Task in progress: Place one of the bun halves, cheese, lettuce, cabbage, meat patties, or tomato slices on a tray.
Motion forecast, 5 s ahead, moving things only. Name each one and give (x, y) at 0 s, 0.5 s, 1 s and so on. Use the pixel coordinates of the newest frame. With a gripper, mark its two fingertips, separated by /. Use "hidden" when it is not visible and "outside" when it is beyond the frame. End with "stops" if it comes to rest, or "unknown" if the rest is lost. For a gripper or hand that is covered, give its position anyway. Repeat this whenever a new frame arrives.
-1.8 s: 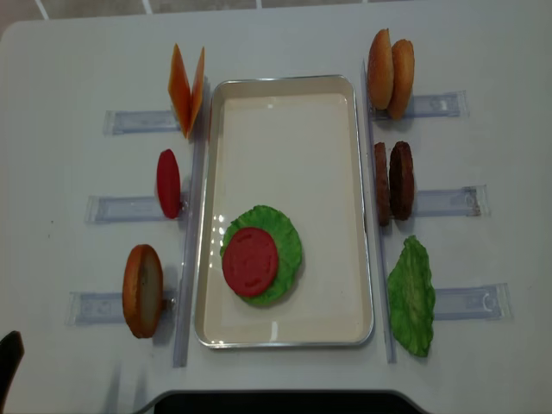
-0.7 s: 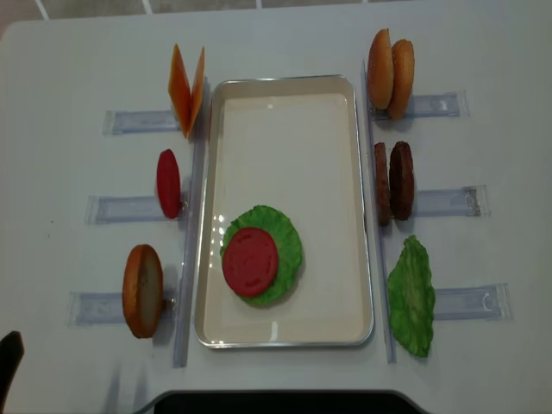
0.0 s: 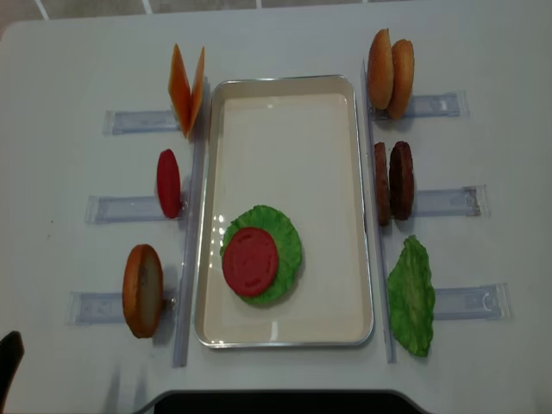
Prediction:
right gripper: outside outside outside (467, 163)/(503, 163) (386, 160)/(423, 156) (369, 168)/(407, 165) (362, 176)/(400, 174) (361, 178)/(399, 176) (359, 180)/(398, 177) stops

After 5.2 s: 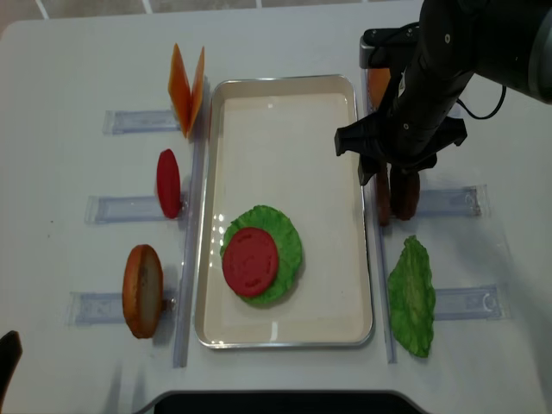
brown meat patty: (382, 184) (386, 183) (382, 176) (373, 167) (322, 183) (271, 199) (252, 205) (251, 221) (252, 245) stops
right gripper: (363, 185)/(399, 181) (374, 183)/(394, 180) (376, 174)/(390, 173) (371, 162)/(383, 162) (322, 176)/(332, 179) (274, 191)/(281, 196) (257, 195)/(262, 201) (257, 211)/(261, 217) (255, 235)/(260, 240) (255, 237)/(260, 242) (250, 235)/(256, 241)

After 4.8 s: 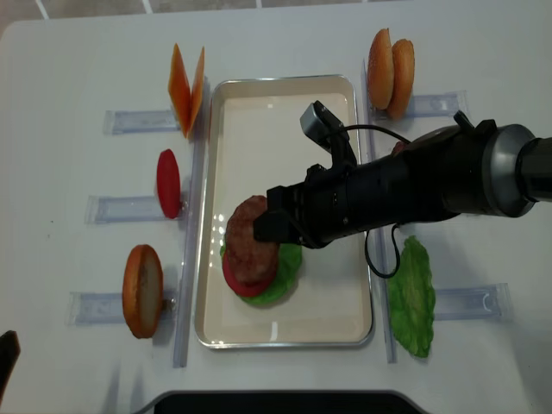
brown meat patty: (253, 240) (247, 253) (246, 261) (244, 248) (245, 241) (245, 239) (246, 242) (247, 247) (249, 249) (254, 253) (258, 254)
right gripper: (254, 229)/(260, 235) (245, 244)/(251, 249) (244, 252)/(250, 257) (244, 238)/(250, 244) (246, 230)/(252, 236) (247, 229)/(253, 235) (247, 232)/(253, 238) (248, 238)/(254, 243) (249, 238)/(256, 245) (250, 238)/(263, 251) (254, 229)/(277, 243)

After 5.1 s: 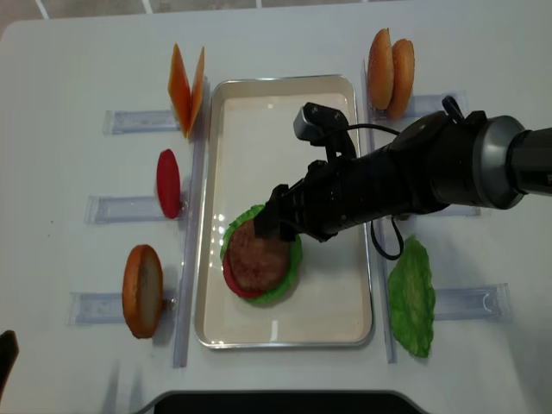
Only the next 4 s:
right gripper: (255, 227)/(279, 241) (269, 199)/(297, 218) (338, 212)/(369, 224) outside outside outside outside outside outside

